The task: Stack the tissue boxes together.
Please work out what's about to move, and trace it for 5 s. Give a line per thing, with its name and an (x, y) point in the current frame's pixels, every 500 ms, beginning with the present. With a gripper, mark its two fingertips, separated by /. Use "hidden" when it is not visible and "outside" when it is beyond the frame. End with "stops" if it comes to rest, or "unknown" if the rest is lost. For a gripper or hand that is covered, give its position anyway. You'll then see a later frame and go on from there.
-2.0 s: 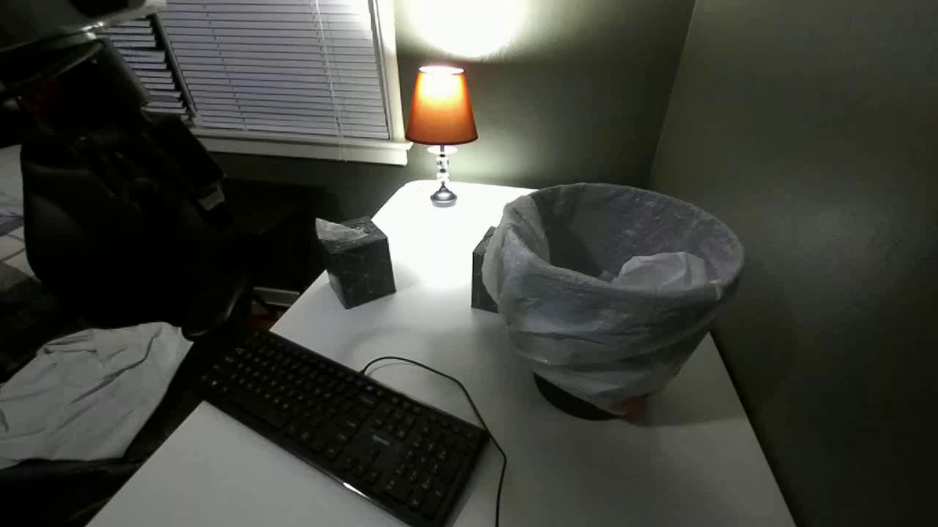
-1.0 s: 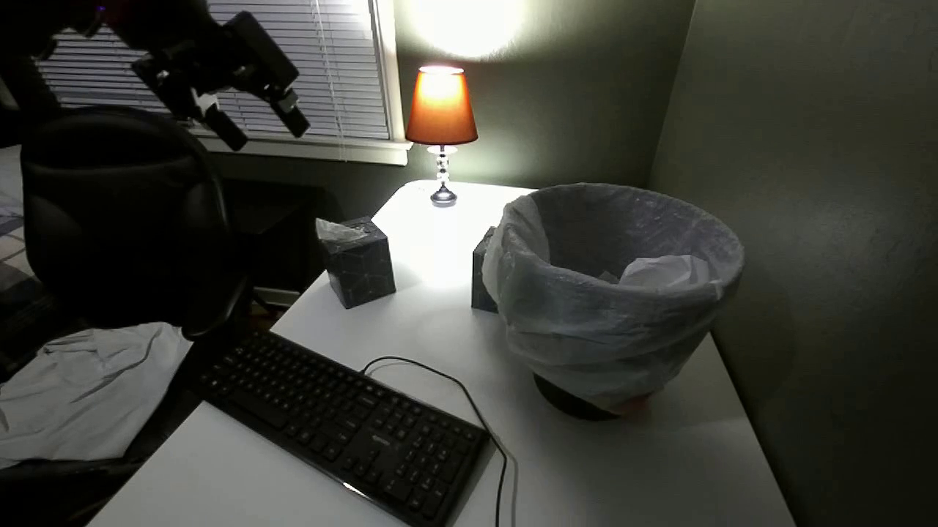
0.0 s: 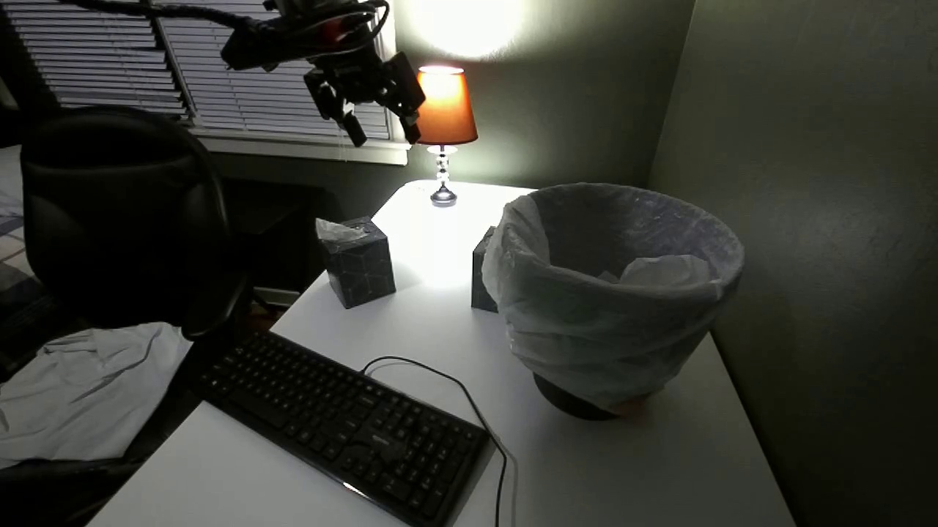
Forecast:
dark patterned tissue box: (500, 271) (500, 271) (500, 271) (500, 271) (500, 271) (500, 271) (499, 271) (496, 271) (491, 269) (483, 268) (470, 248)
gripper: (416, 140)/(365, 144) (436, 143)/(387, 144) (475, 173)/(430, 172) (491, 199)/(449, 197) (492, 219)/(451, 216) (491, 231)/(451, 229) (493, 237)/(455, 236) (487, 241)/(468, 241) (477, 239)/(475, 239) (471, 238)/(468, 238) (458, 215)/(455, 215)

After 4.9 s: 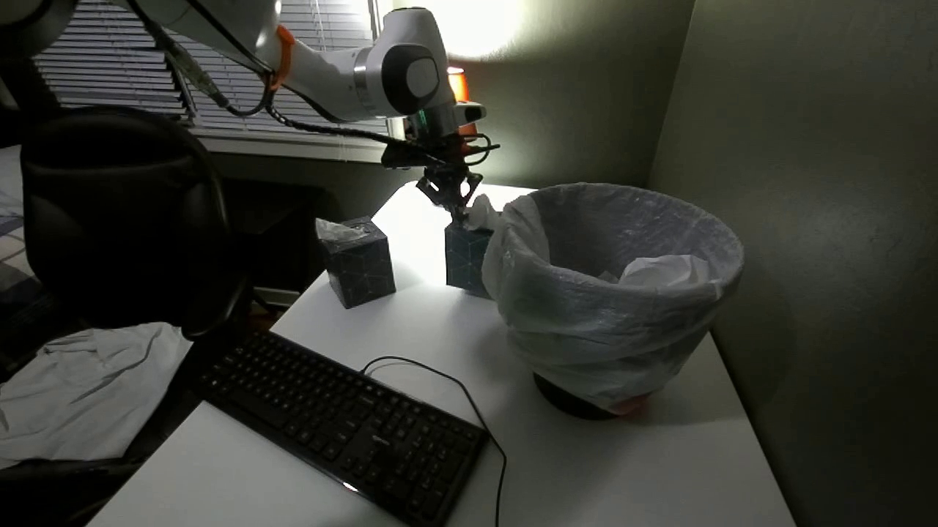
dark patterned tissue box: (475, 256) (455, 228) (427, 218) (399, 204) (375, 193) (354, 201) (351, 202) stops
gripper: (462, 222)/(459, 222) (438, 197)/(435, 198) (404, 186)/(401, 187) (368, 174)/(365, 175) (342, 162)/(339, 164) (319, 170)/(315, 171) (311, 168)/(308, 170) (309, 168)/(306, 170) (316, 177)/(313, 178) (322, 178)/(319, 180) (332, 176)/(316, 183)

